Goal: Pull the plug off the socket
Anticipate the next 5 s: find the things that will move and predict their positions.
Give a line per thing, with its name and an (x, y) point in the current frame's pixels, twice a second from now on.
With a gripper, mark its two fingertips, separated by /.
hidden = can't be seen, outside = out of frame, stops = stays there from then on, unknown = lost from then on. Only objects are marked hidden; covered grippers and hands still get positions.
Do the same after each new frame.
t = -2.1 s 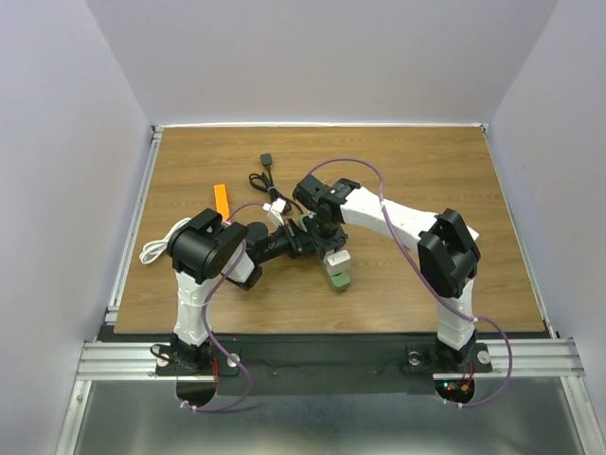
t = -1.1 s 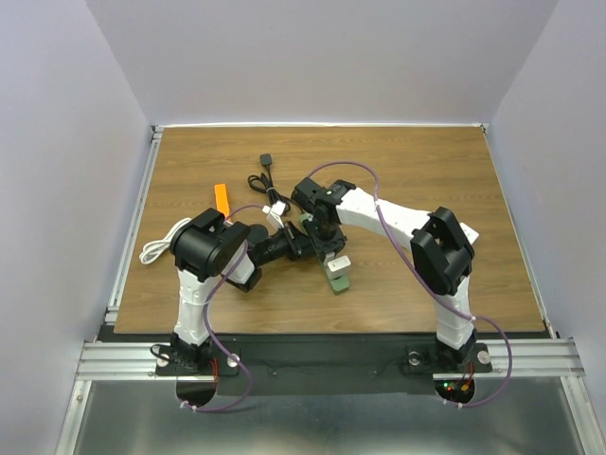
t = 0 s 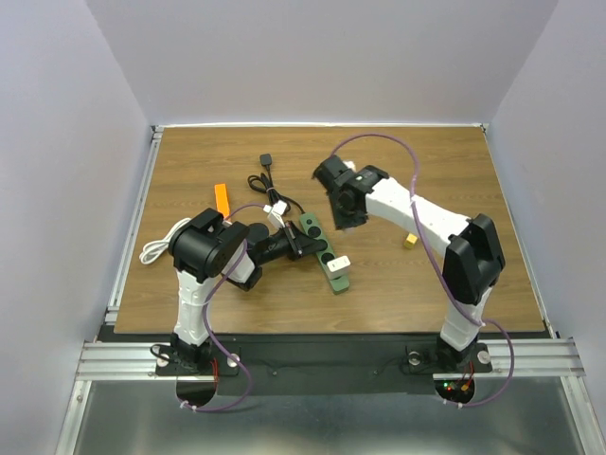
green power strip: (325, 253) (325, 253) (325, 253) (325, 253) (325, 253) (325, 253) (325, 253) (322, 240) (320, 234) stops
small white plug adapter: (348, 225) (394, 226) (396, 229) (396, 229) hidden (396, 229) hidden hidden hidden (396, 229) (396, 229)
white cube charger plug: (339, 266) (339, 266) (339, 266) (339, 266) (339, 266) (339, 266) (338, 266) (335, 253) (334, 246) stops
robot's left gripper: (324, 248)/(324, 248) (325, 251)/(325, 251) (323, 252)/(323, 252) (328, 254)/(328, 254) (326, 252)/(326, 252) (331, 248)/(331, 248) (332, 264)/(332, 264) (332, 270)/(332, 270) (336, 252)/(336, 252) (329, 213)/(344, 218) (325, 236)/(338, 246)
robot's right gripper: (346, 226)/(355, 224) (392, 229)/(410, 228) (367, 205)/(398, 206) (325, 257)/(353, 246) (344, 267)/(362, 262) (358, 283)/(358, 283) (342, 281)/(342, 281) (334, 266)/(334, 266) (344, 243)/(355, 243) (353, 233)/(386, 239) (385, 237)/(419, 251)

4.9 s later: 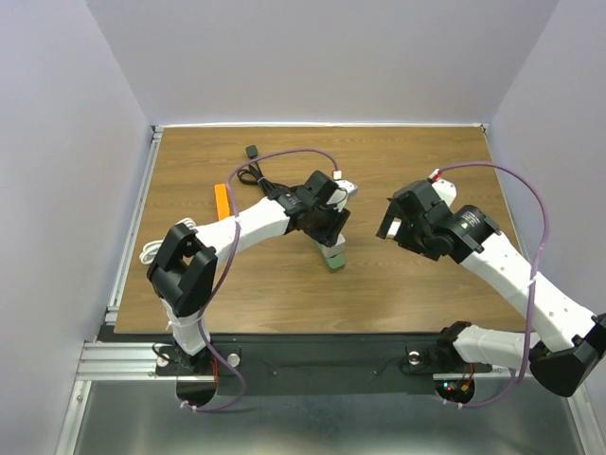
green power strip: (319, 233) (319, 233) (317, 236) (314, 250) (310, 264) stops
robot's left gripper: (323, 235)/(336, 244) (325, 240)/(337, 251) (327, 250)/(334, 258) (315, 267)/(322, 275) (319, 281)/(325, 289) (320, 280)/(326, 289) (319, 281)/(325, 289) (317, 280)/(323, 289) (314, 280)/(320, 290) (331, 248)/(338, 258) (314, 249)/(321, 259)
robot's right gripper: (383, 231)/(417, 245) (386, 240)/(420, 253) (393, 248)/(399, 250) (365, 244)/(365, 244) (326, 246)/(326, 246) (315, 277)/(315, 277) (314, 278)/(314, 278) (309, 280)/(309, 280) (308, 282)/(308, 282) stops

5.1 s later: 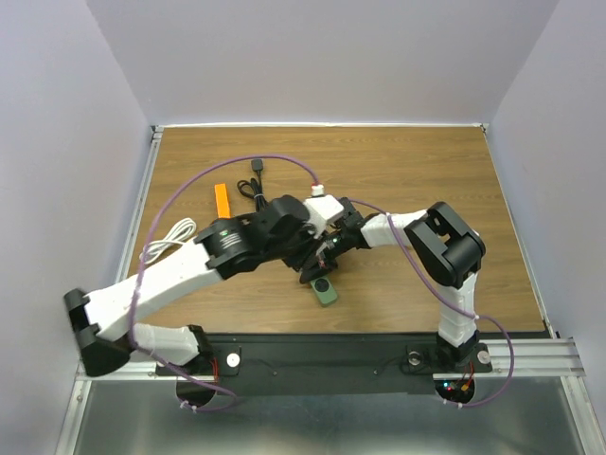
green power strip: (310, 265) (310, 265) (310, 265) (310, 265) (310, 265) (310, 265) (310, 265) (286, 256) (235, 237) stops
small white plug adapter: hidden hidden (398, 229) (410, 228) (411, 228) (411, 228) (411, 228) (411, 228) hidden hidden (411, 228)
white cube charger plug: hidden hidden (339, 212) (389, 222) (385, 222) stops
orange power strip: (223, 208) (223, 208) (223, 208) (223, 208) (223, 208) (223, 208) (223, 208) (217, 207) (205, 205) hidden (198, 203)
robot's left gripper: (305, 246)/(314, 255) (260, 224)/(272, 226) (341, 216)/(350, 216) (384, 225)/(398, 222) (347, 202)/(373, 193) (299, 249)/(327, 238) (293, 261)/(319, 247) (292, 257)/(306, 250) (226, 233)/(241, 227) (212, 215)/(241, 207) (206, 185)/(238, 182)
robot's right gripper: (304, 282)/(304, 282) (324, 244)/(324, 244) (389, 219)/(403, 225) (401, 220)/(423, 232) (398, 221)/(426, 235) (386, 225)/(417, 238) (383, 229)/(415, 241) (382, 228)/(413, 240) (377, 229)/(408, 239) (373, 231)/(406, 241) (378, 228)/(409, 238)

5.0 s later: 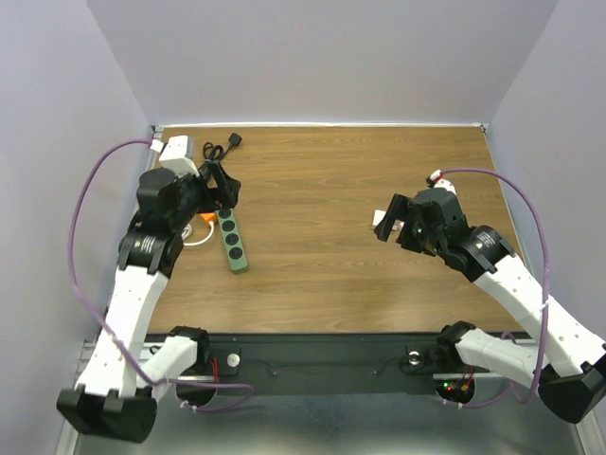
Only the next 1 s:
robot's left gripper: (206, 185)/(238, 182) (199, 179)/(233, 181) (191, 172)/(226, 175)
robot's right gripper: (378, 228)/(409, 238) (413, 219)/(444, 235) (451, 246)/(453, 248)

